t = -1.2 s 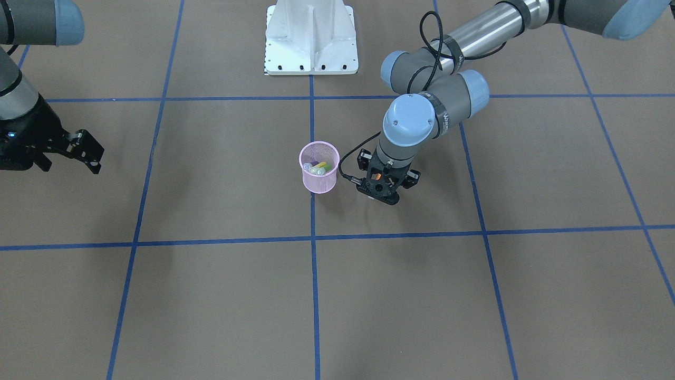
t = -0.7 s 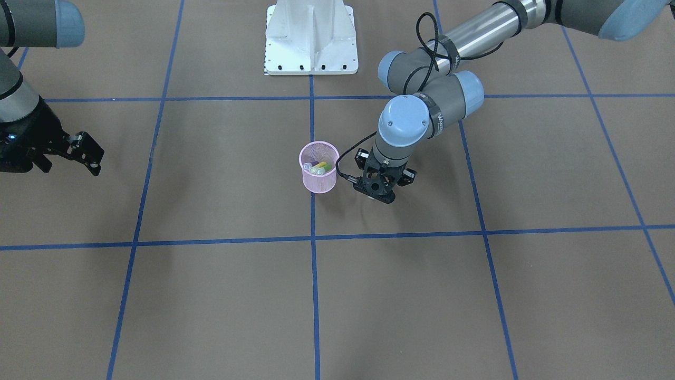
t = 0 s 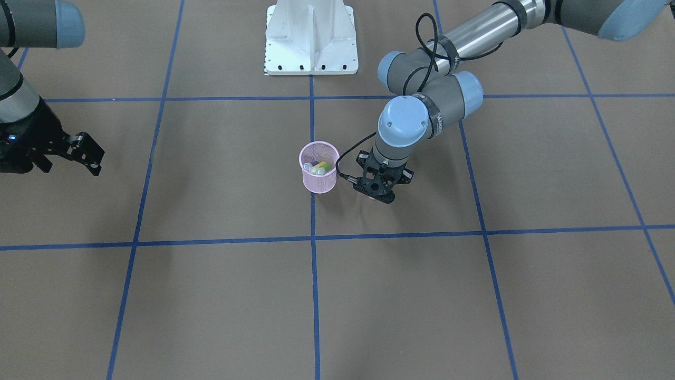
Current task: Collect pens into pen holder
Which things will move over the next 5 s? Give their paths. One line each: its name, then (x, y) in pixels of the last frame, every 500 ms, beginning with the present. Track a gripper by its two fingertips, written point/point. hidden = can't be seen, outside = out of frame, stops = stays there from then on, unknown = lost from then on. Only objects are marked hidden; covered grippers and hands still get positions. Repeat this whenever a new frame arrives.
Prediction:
orange highlighter pen: (372, 188) (369, 180) (365, 172) (359, 164) (347, 155) (334, 146) (327, 144) (324, 146) (320, 147) (320, 160) (320, 164)
robot's left gripper: (384, 181)/(373, 176) (379, 179)/(373, 176) (372, 177)/(364, 175) (361, 167)/(353, 165) (344, 144)/(336, 141) (336, 144)/(329, 142) (330, 153)/(322, 151) (323, 153)/(315, 151) (320, 152)/(313, 150) (326, 152)/(306, 147) (351, 144)/(323, 136)
robot's right gripper: (98, 173)/(51, 170) (98, 173)/(52, 170) (98, 173)/(52, 170) (98, 173)/(52, 171) (94, 174)/(48, 172) (86, 177)/(39, 174) (85, 178)/(39, 175) (85, 178)/(39, 175) (85, 178)/(39, 175) (85, 178)/(39, 175) (76, 182)/(29, 178)

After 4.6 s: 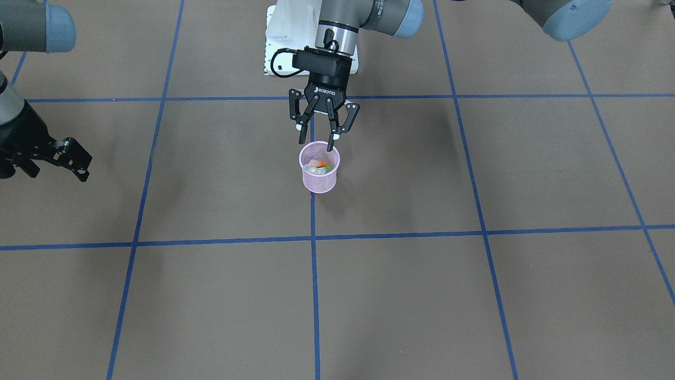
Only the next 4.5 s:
robot's left gripper: (327, 151)/(303, 144) (372, 150)/(344, 142) (473, 175)/(442, 171) (576, 178)/(542, 172) (669, 174)/(633, 167) outside outside outside stops
robot's right gripper: (85, 178)/(39, 175) (68, 185)/(20, 181) (19, 197)/outside outside outside outside outside outside outside outside

